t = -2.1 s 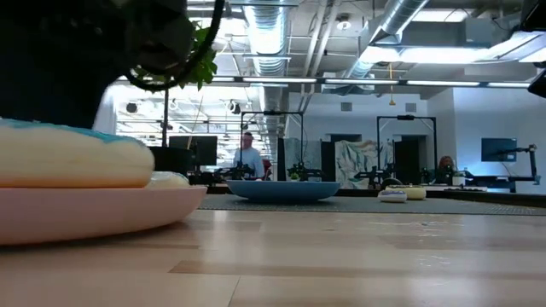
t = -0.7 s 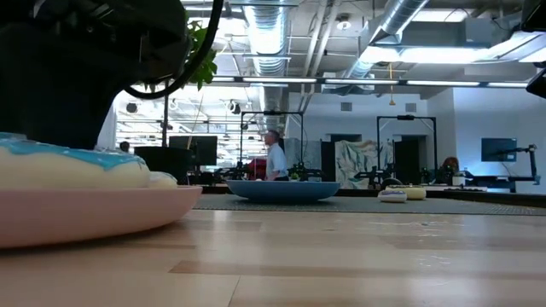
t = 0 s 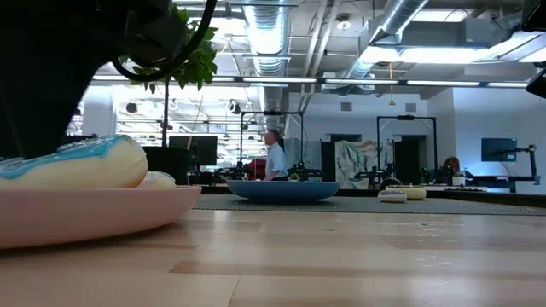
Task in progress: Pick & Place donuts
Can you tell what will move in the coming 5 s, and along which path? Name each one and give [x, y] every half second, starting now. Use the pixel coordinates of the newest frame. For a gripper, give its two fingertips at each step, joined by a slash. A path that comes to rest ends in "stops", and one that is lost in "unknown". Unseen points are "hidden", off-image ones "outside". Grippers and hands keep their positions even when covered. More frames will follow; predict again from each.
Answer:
blue-frosted donut: [60, 171] [60, 172] [49, 170] [36, 166] stops
pink plate: [71, 215] [71, 215] [66, 215] [60, 216] stops
robot's left gripper: [12, 156]/[34, 161] [38, 133]/[65, 136] [93, 138]/[123, 140] [75, 148]/[101, 151] [107, 122]/[135, 124] [190, 53]/[193, 49] [208, 97]/[208, 97] [149, 81]/[149, 81] [150, 63]/[150, 63] [159, 84]/[159, 84] [163, 86]/[163, 86]
robot's right gripper: outside outside outside outside outside outside [467, 109]/[467, 109] [387, 97]/[387, 97] [351, 86]/[360, 96] [349, 105]/[363, 112] [346, 125]/[360, 128]

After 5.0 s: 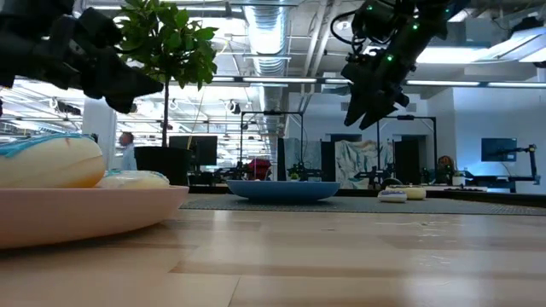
robot's left gripper: [163, 86]/[163, 86] [140, 82]/[140, 82] [134, 78]/[134, 78] stops
robot's right gripper: [346, 125]/[360, 128] [361, 124]/[374, 126] [381, 145]/[398, 147] [385, 179]/[404, 178] [382, 193]/[402, 191] [379, 192]/[400, 193] [379, 193]/[399, 193] [379, 193]/[399, 192] [379, 193]/[399, 192] [373, 192]/[393, 192] [360, 189]/[380, 191]

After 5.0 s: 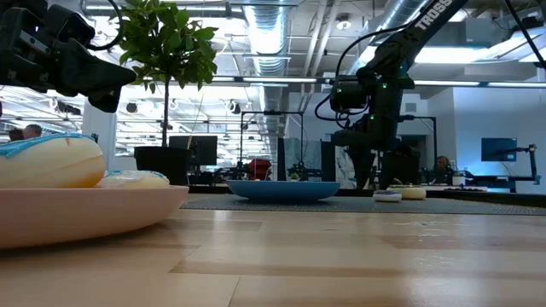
small purple donut: [387, 196] [387, 196] [389, 195] [391, 193] [392, 193] [393, 194] [393, 194] [371, 181] [291, 125] [257, 155] [254, 170]
robot's right gripper: [360, 189]/[380, 191] [360, 189]/[380, 191] [360, 189]/[381, 191] [380, 194]/[402, 194] [380, 200]/[402, 199] [381, 200]/[402, 199] [383, 200]/[399, 199] [362, 188]/[376, 190] [284, 125]/[294, 133] [243, 150]/[253, 156] [243, 170]/[256, 174]

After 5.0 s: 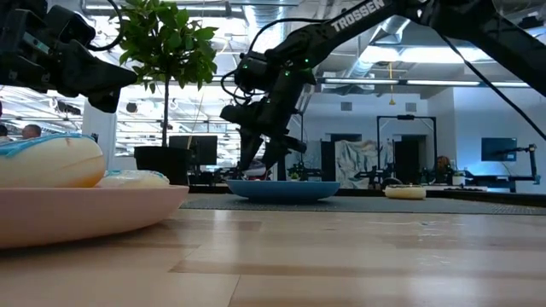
chocolate-frosted donut: [405, 193] [405, 193] [405, 193] [405, 193] [405, 193] [405, 193] [404, 193] [398, 176] [373, 101] [309, 9] [167, 9]
robot's right gripper: [243, 170]/[256, 174] [245, 171]/[263, 177] [269, 135]/[285, 141] [342, 140]/[359, 146] [383, 144]/[401, 146] [394, 183]/[407, 182] [393, 198]/[402, 196] [393, 188]/[398, 188] [365, 106]/[369, 111] outside outside

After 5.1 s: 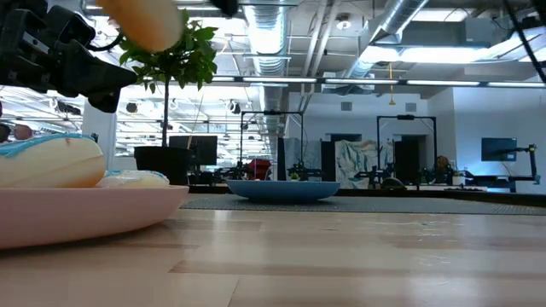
blue-frosted donut: [36, 166] [36, 166] [36, 166] [31, 167] [23, 168] [19, 168] stops
white donut with blue drizzle: [130, 184] [130, 184] [130, 184] [125, 184] [118, 184] stops
chocolate-frosted donut: [139, 9] [70, 68] [64, 68] [57, 81] [50, 103] [39, 114] [23, 121] [17, 129] stops
robot's right gripper: outside [35, 67]/[63, 86] [22, 52]/[48, 76] [9, 117]/[38, 132] outside/[40, 125] outside/[50, 133] outside/[40, 99] [36, 15]/[96, 87] outside outside [415, 61]/[414, 62]

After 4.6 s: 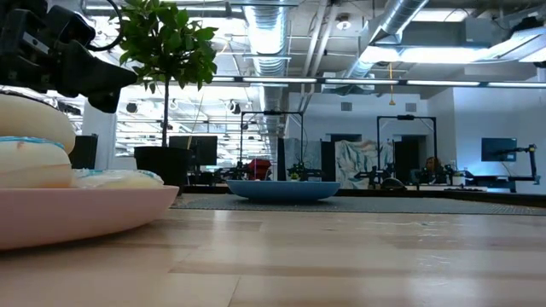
robot's right gripper: outside [429, 59]/[428, 59] [472, 43]/[472, 43] [461, 47]/[461, 47] [441, 76]/[441, 76] [442, 98]/[442, 98] stops

